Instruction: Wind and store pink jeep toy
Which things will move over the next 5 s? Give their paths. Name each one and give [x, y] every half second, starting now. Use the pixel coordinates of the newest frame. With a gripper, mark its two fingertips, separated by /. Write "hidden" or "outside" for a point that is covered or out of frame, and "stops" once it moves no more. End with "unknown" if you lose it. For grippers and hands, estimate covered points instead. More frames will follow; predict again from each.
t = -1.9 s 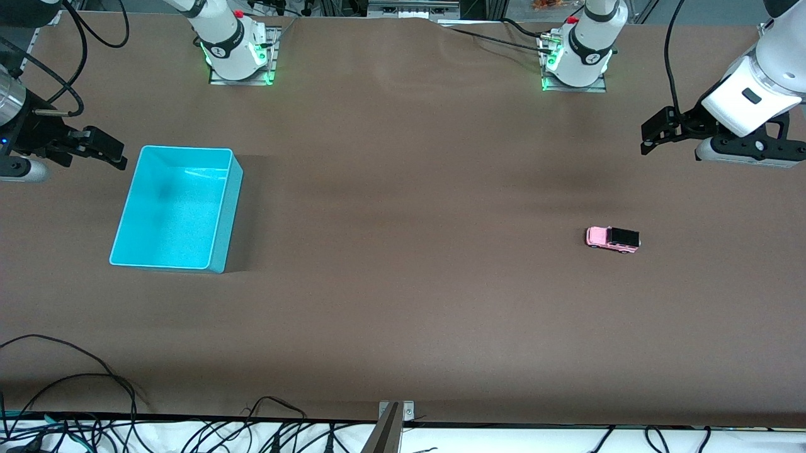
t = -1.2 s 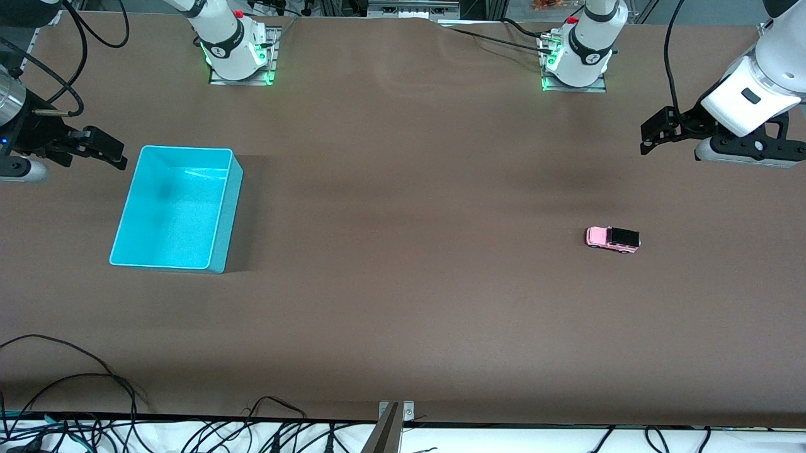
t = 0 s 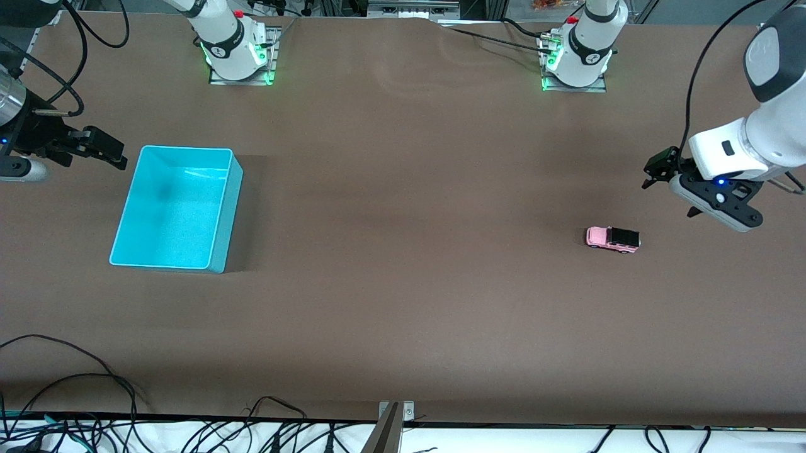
pink toy jeep: [613, 239] [613, 239] [613, 239] [613, 239] [613, 239] [614, 240] [615, 240] [615, 240] [636, 239] [658, 238] [667, 236]
robot's left gripper: [648, 185]/[689, 211] [658, 208]/[681, 245] [639, 216]/[649, 251] [633, 221]/[637, 253] [622, 226]/[625, 256] [622, 228]/[624, 251] [623, 233]/[625, 249] [622, 233]/[625, 249] [645, 231]/[648, 248] [666, 229]/[670, 246] [679, 228]/[683, 245]

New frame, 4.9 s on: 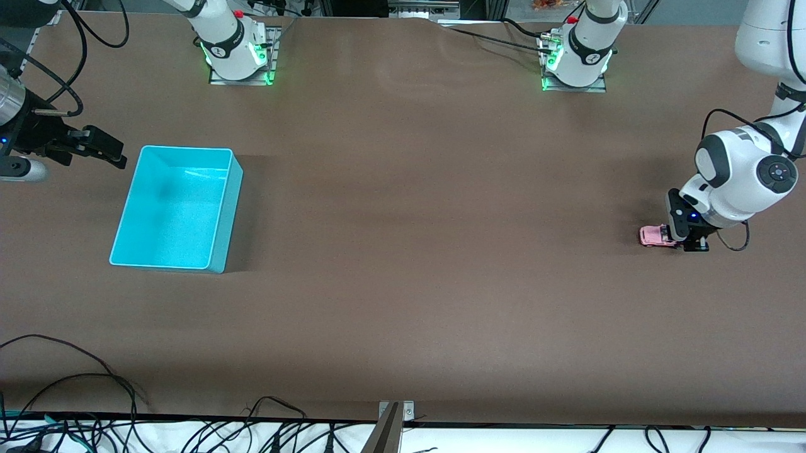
pink toy jeep: [666, 237] [673, 236] [679, 234] [663, 233] [631, 230] [565, 225] [485, 219] [405, 212] [326, 205] [273, 200] [260, 199]
robot's left gripper: [676, 228]/[679, 245] [685, 228]/[689, 244] [690, 226]/[694, 242] [691, 222]/[697, 247] [703, 216]/[711, 249] [712, 206]/[725, 240] [721, 186]/[743, 219] [727, 181]/[763, 210] [729, 174]/[776, 199] [731, 173]/[781, 193] [709, 170]/[761, 180]
robot's right gripper: [72, 161]/[122, 164] [72, 161]/[122, 164] [72, 161]/[122, 164] [72, 161]/[122, 164] [72, 161]/[122, 164] [72, 161]/[122, 164] [72, 161]/[122, 164] [72, 161]/[122, 164] [72, 161]/[122, 164] [72, 161]/[122, 164] [108, 160]/[158, 158]

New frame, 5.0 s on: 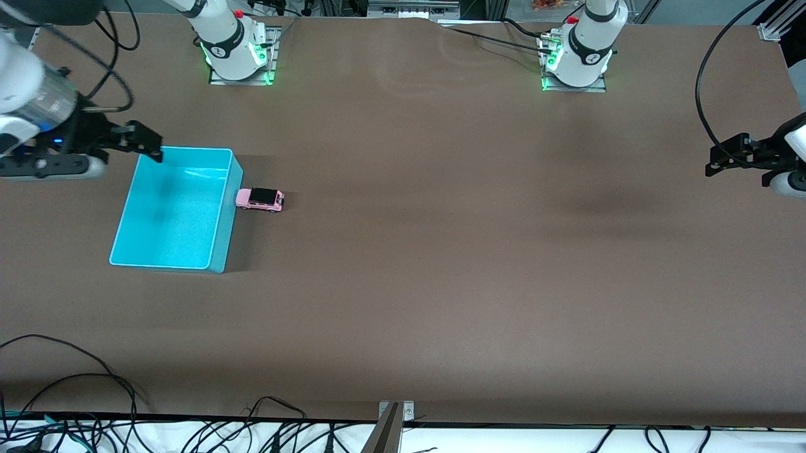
pink toy jeep: [259, 199] [259, 199] [259, 199] [259, 199] [259, 199] [259, 199] [259, 199] [260, 199] [248, 194] [184, 185] [174, 180]
robot's left gripper: [709, 170]/[761, 180] [718, 171]/[773, 179] [714, 147]/[770, 155] [699, 147]/[753, 153] [691, 161]/[744, 166] stops
robot's right gripper: [110, 160]/[159, 158] [167, 175]/[208, 152] [212, 195]/[232, 159] [232, 200]/[243, 166] [249, 208]/[255, 176] [265, 208]/[269, 178] [259, 209]/[260, 182] [259, 205]/[260, 189] [250, 205]/[251, 187] [175, 195]/[175, 175] [170, 190]/[167, 172]

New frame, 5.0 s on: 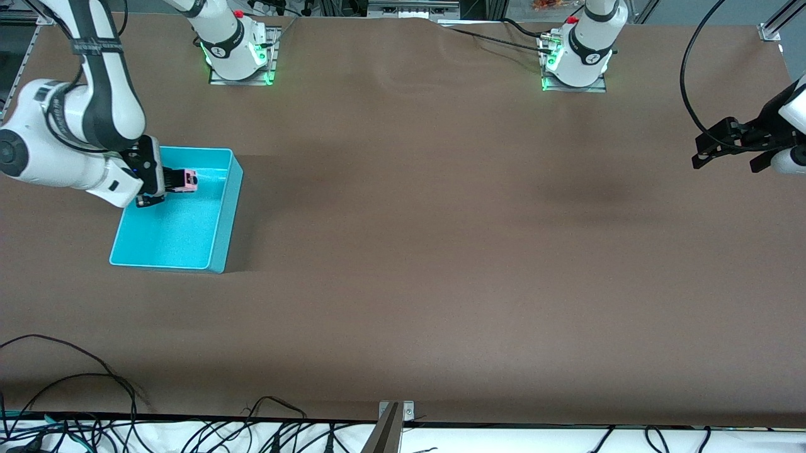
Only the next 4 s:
pink toy jeep: [174, 180] [182, 178] [188, 178] stops
robot's right gripper: [170, 190]/[168, 172] [181, 186]/[180, 169] [185, 187]/[184, 168] [177, 201]/[175, 168] [127, 215]/[145, 177] [86, 203]/[128, 181] [50, 187]/[99, 182] [40, 185]/[90, 181] [17, 154]/[66, 150]

